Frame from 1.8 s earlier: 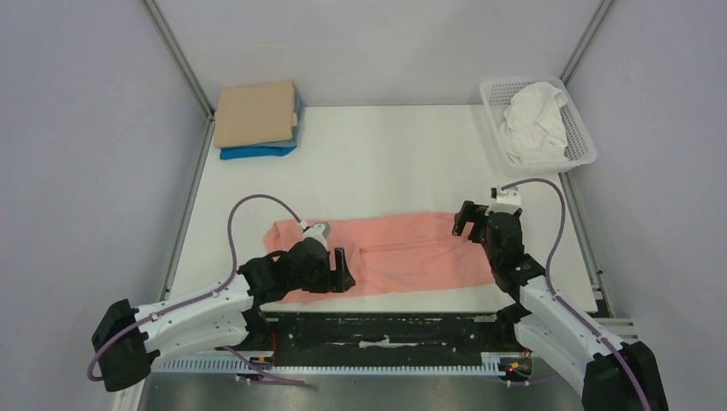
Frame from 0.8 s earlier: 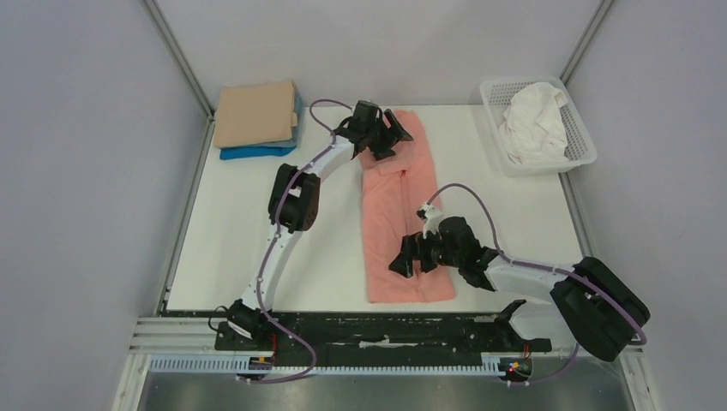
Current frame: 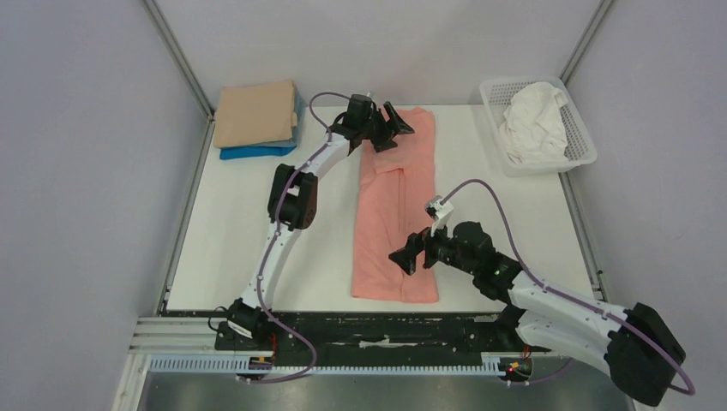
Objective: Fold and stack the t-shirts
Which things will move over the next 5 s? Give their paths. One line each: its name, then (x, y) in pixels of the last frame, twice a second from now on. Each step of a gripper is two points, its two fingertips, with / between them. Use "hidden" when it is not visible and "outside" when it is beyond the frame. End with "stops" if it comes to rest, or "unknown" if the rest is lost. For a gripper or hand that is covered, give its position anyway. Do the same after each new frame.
pink t-shirt: (396, 205) (396, 205) (396, 205) (396, 207) (397, 204) (397, 187) (396, 177) stops
robot's left gripper: (399, 144)/(414, 131) (370, 201)/(396, 203) (343, 288)/(363, 290) (358, 296)/(358, 296) (360, 296)/(360, 296) (366, 234)/(366, 234) (369, 186)/(369, 186) (369, 176)/(369, 176) (354, 178)/(374, 171) (341, 218)/(361, 211) (353, 219)/(362, 216)
robot's right gripper: (389, 255)/(411, 239) (416, 276)/(443, 270) (423, 295)/(434, 292) (427, 301)/(427, 301) (424, 300)/(424, 299) (420, 250)/(420, 250) (430, 199)/(431, 199) (426, 182)/(426, 182) (419, 173)/(446, 178) (425, 221)/(450, 225) (427, 229)/(436, 232)

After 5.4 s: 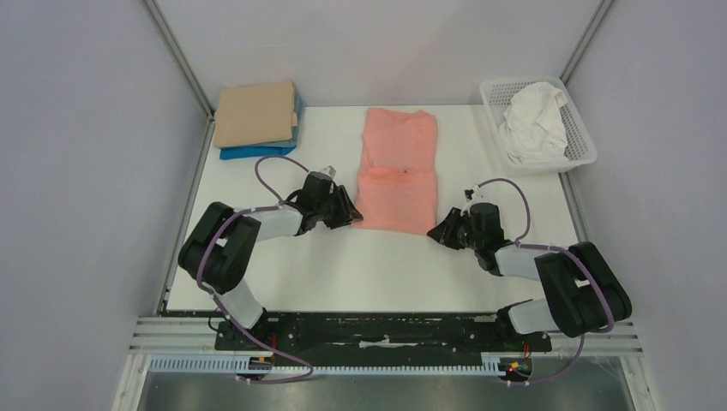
pink t-shirt: (396, 171) (398, 173) (392, 194) (376, 221) (368, 211) (368, 197) (368, 189) (365, 183) (365, 181) stops
robot's left gripper: (353, 221)/(362, 218) (358, 223)/(358, 223) (357, 258)/(357, 258) (352, 290)/(352, 290) (355, 259)/(355, 259) (336, 211)/(336, 211) (326, 179)/(326, 179) (323, 166)/(323, 166) (313, 158)/(329, 145) (335, 158)/(351, 146) (336, 157)/(352, 145)
robot's right gripper: (428, 233)/(432, 234) (429, 235)/(430, 235) (428, 262)/(428, 262) (428, 284)/(428, 283) (420, 238)/(420, 238) (407, 178)/(407, 178) (398, 147)/(398, 147) (393, 144)/(393, 144) (384, 131)/(408, 133) (374, 149)/(394, 147) (370, 149)/(390, 149)

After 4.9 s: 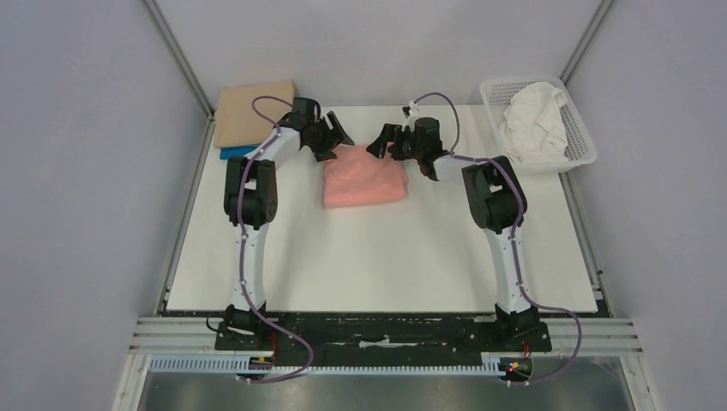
pink t-shirt: (363, 177) (363, 176) (363, 175) (371, 175) (379, 174) (358, 166) (328, 130) (300, 102) (295, 83) (282, 86) (270, 96)
robot's left gripper: (337, 157)/(353, 144) (326, 159)/(345, 146) (317, 176)/(337, 163) (334, 183)/(349, 175) (351, 177)/(351, 177) (328, 156)/(328, 156) (309, 116)/(309, 116) (291, 89)/(291, 89) (283, 69)/(283, 69) (270, 74)/(270, 74) (251, 90)/(251, 90)
robot's right gripper: (369, 149)/(389, 149) (378, 143)/(401, 142) (399, 175)/(424, 173) (412, 190)/(438, 184) (420, 194)/(446, 188) (427, 193)/(454, 187) stops

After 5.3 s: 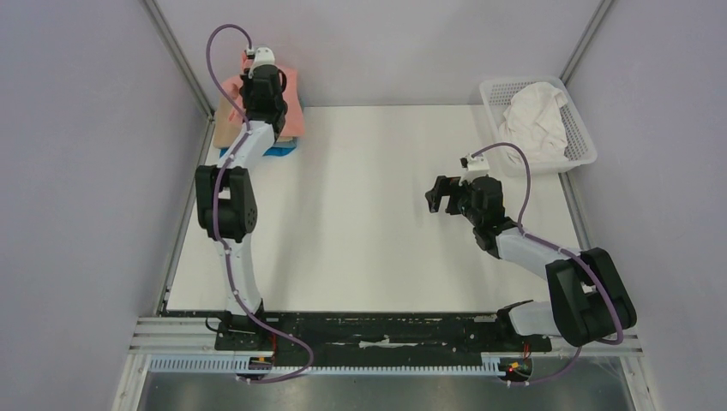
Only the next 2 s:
pink t-shirt: (264, 102) (255, 107) (251, 111) stops
robot's left gripper: (243, 90)/(243, 90) (213, 106)/(231, 102) (220, 116)/(241, 108) (266, 112)/(289, 104) (292, 126)/(313, 122)

